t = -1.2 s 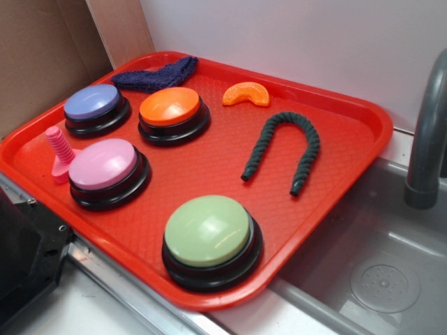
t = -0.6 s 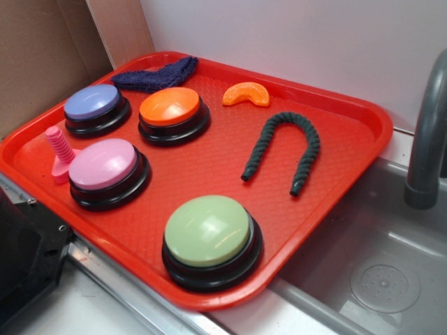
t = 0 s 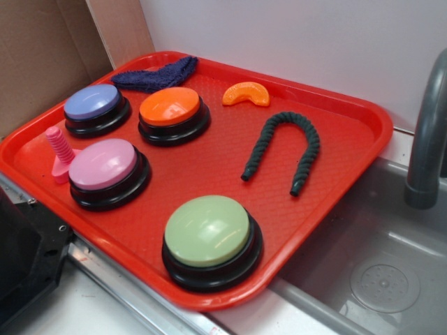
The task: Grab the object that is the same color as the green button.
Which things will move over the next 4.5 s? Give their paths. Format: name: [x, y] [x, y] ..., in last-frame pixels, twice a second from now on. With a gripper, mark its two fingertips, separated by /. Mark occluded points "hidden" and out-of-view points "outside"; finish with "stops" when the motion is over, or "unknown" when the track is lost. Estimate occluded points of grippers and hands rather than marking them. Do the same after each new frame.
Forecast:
dark green rope: [285, 147] [285, 147] [285, 147] [285, 147] [285, 147] [285, 147] [284, 147] [284, 147] [280, 150] [266, 133]
robot's right gripper: outside outside [227, 14]/[279, 25] [277, 67]/[319, 86] [229, 97]/[268, 120] [212, 104]/[262, 121] [243, 140]/[288, 158] [248, 155]/[274, 172] [250, 166]/[262, 176] [229, 122]/[236, 131]

